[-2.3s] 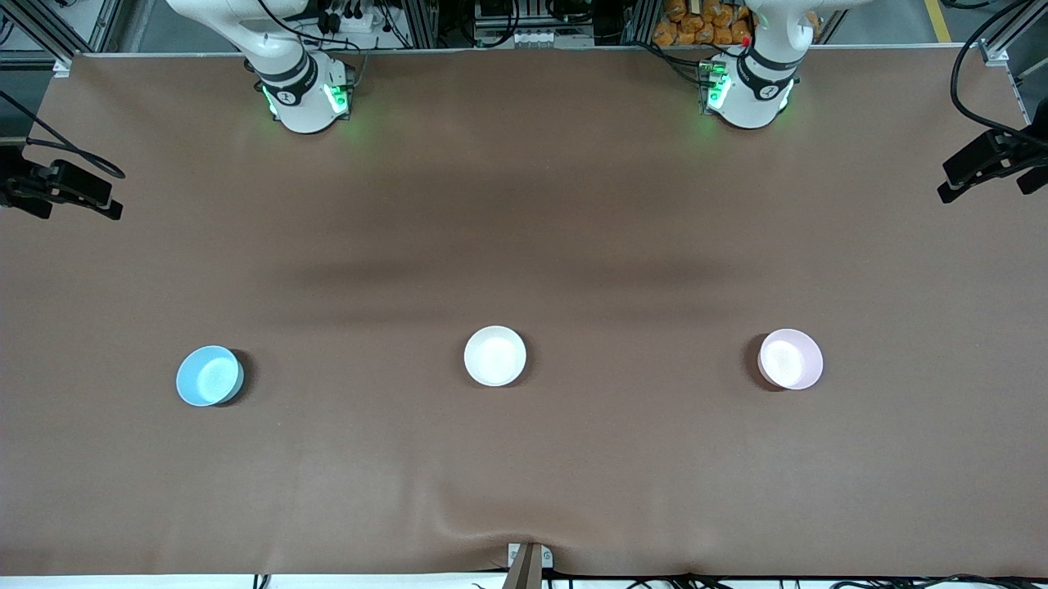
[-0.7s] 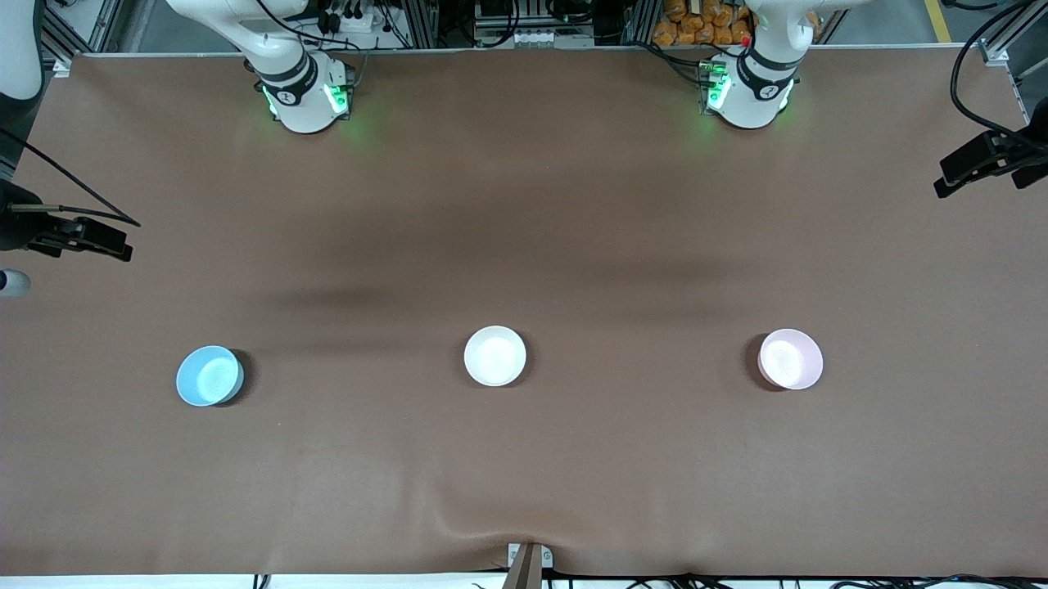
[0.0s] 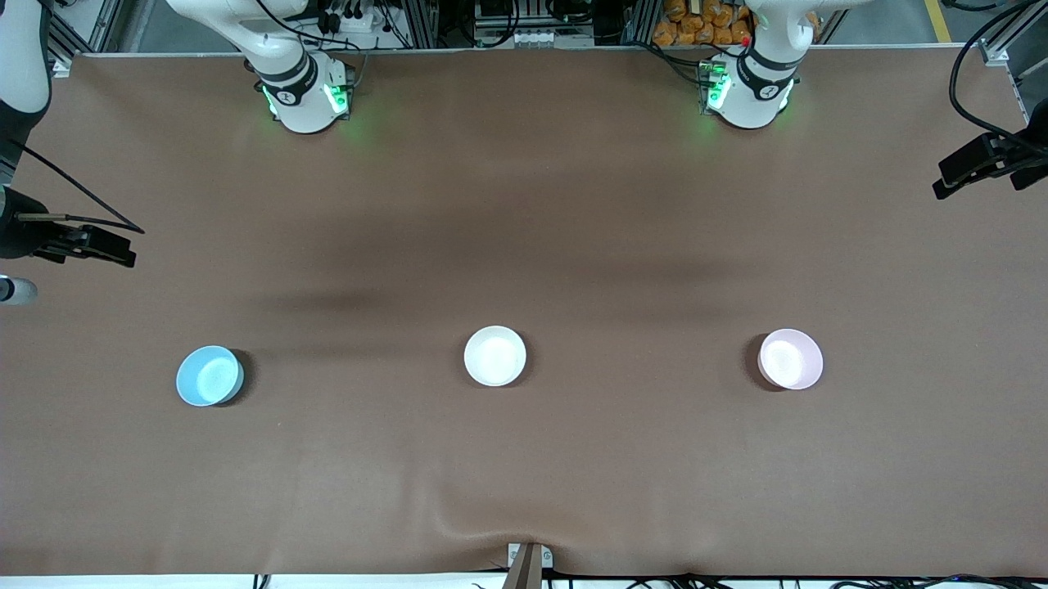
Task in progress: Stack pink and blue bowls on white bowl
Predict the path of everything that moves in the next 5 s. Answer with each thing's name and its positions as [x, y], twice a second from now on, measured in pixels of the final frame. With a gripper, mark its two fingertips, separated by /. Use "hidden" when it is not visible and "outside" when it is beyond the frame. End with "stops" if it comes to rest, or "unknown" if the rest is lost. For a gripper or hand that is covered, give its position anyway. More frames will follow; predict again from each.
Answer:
robot's left gripper: [939, 194]/[1010, 184] [938, 194]/[1009, 185] [932, 194]/[1003, 186] [926, 197]/[996, 189] [926, 197]/[996, 189] [925, 198]/[995, 190] [909, 254]/[968, 244] [875, 300]/[923, 292] [844, 329]/[879, 324] [813, 349]/[838, 345] [809, 349]/[825, 347]
robot's right gripper: [67, 257]/[131, 261] [68, 258]/[131, 261] [78, 264]/[140, 268] [84, 274]/[144, 278] [84, 278]/[143, 283] [85, 281]/[144, 285] [89, 286]/[148, 290] [100, 295]/[157, 299] [115, 304]/[169, 309] [127, 314]/[179, 319] [136, 324]/[183, 331]

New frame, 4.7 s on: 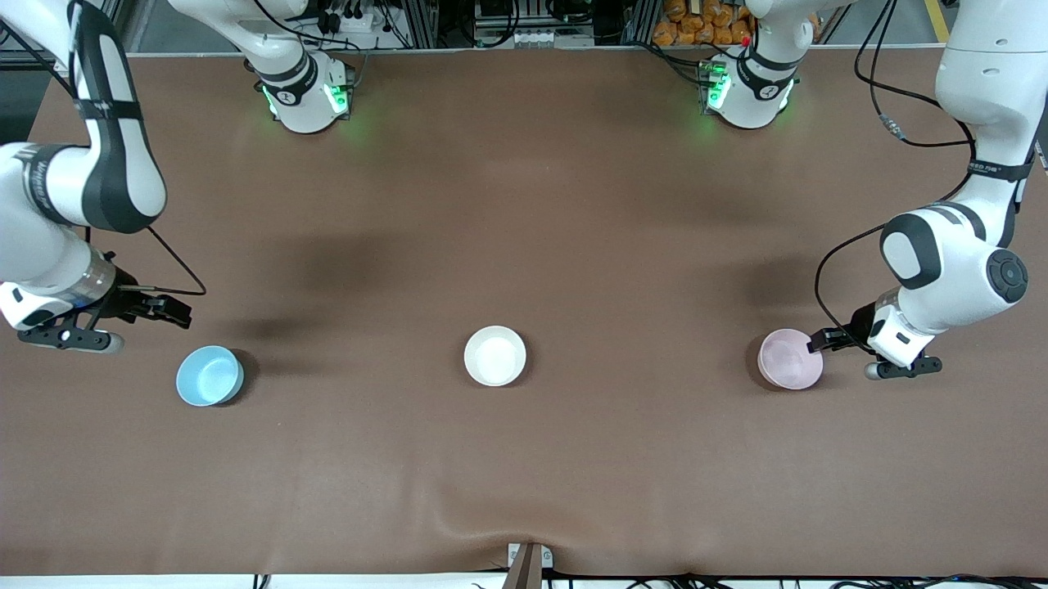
pink bowl: [789, 358] [786, 358] [783, 358] [779, 358] [768, 349] [731, 342] [662, 343] [585, 347] [518, 349] [502, 352] [498, 352]
blue bowl: [210, 376] [210, 376] [210, 376] [210, 376] [210, 376] [210, 376] [208, 377] [206, 377] [203, 379] [180, 372] [170, 352]
robot's left gripper: [811, 349]/[833, 347] [813, 350]/[818, 349] [812, 354]/[813, 354] [804, 357]/[805, 357] [793, 347]/[794, 347] [761, 335]/[762, 334] [673, 332]/[674, 332] [585, 335]/[586, 334] [540, 341]/[541, 341] [527, 346]/[528, 345] [523, 345]/[525, 345]
robot's right gripper: [135, 318]/[185, 323] [128, 330]/[173, 340] [134, 360]/[177, 369] [147, 370]/[189, 380] [156, 363]/[195, 374] [157, 363]/[193, 374] [161, 364]/[192, 373] [171, 366]/[190, 373] [181, 372]/[182, 372] [152, 362]/[153, 362] [149, 341]/[150, 341]

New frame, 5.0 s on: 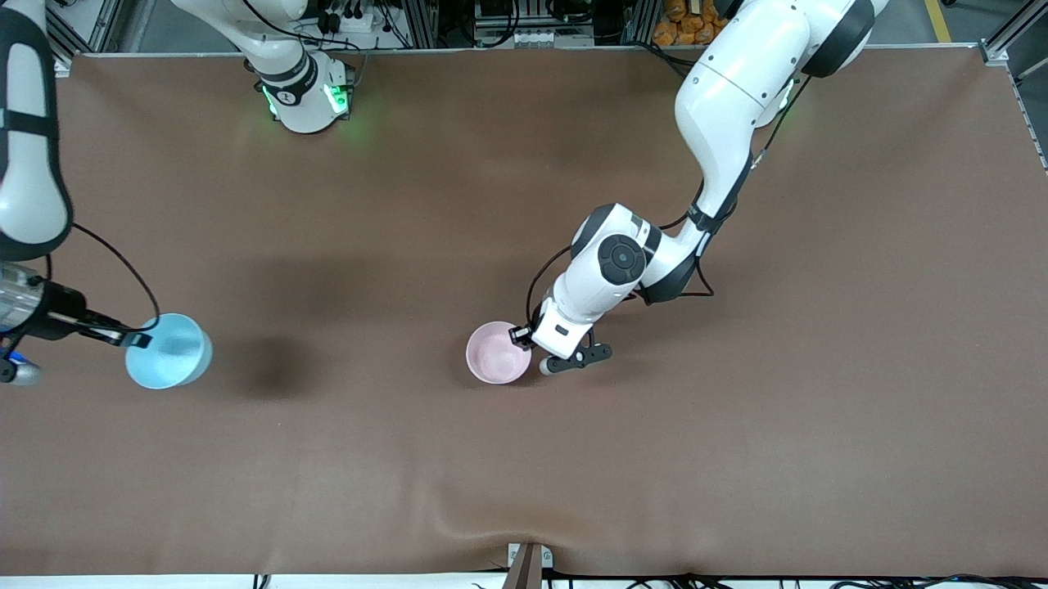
blue bowl: [169, 352] [261, 349] [348, 341] [426, 329] [482, 334] [491, 342] stops
robot's left gripper: [523, 345]/[525, 345] [503, 344]/[527, 337] [549, 358]/[595, 345] [633, 361]/[685, 349] [757, 333]/[809, 316] [832, 306]/[886, 290] [886, 294]/[939, 275] [937, 255]/[997, 245] [910, 249]/[973, 242] [895, 235]/[963, 225] [887, 234]/[956, 224]
robot's right gripper: [148, 341]/[149, 341] [243, 339]/[244, 340] [327, 322]/[328, 323] [421, 301]/[422, 302] [462, 314]/[463, 315] [471, 322]/[472, 323] [471, 326]/[472, 326] [472, 328]/[473, 329] [458, 330]/[478, 351] [338, 329]/[376, 358] [194, 317]/[244, 332]

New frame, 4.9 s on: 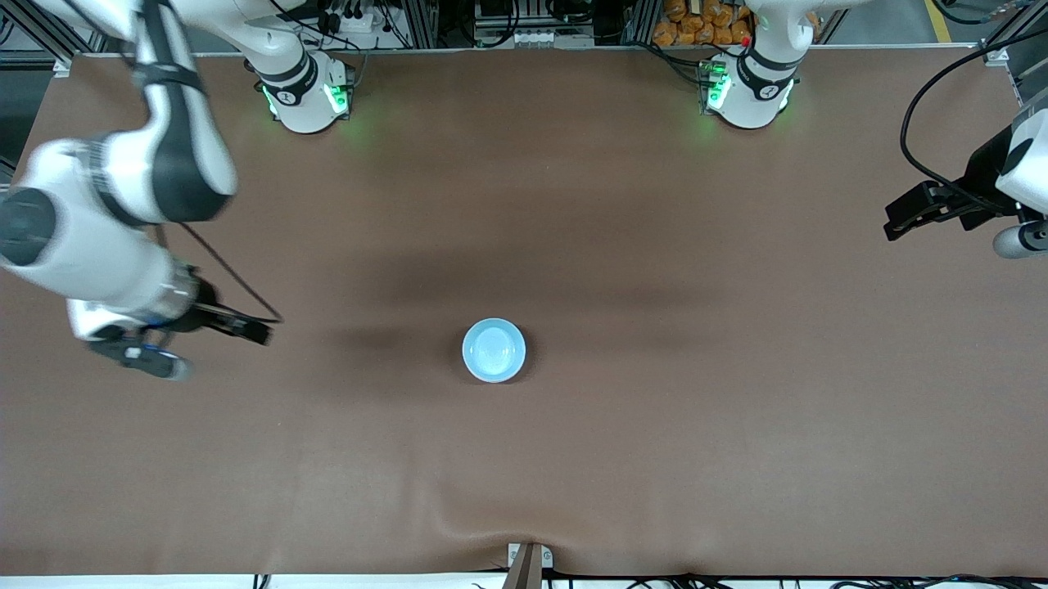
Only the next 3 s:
robot's right gripper: [218, 321]/[266, 339] [108, 288]/[163, 294] [53, 228]/[113, 231] [50, 213]/[112, 210] [56, 211]/[118, 207] stops

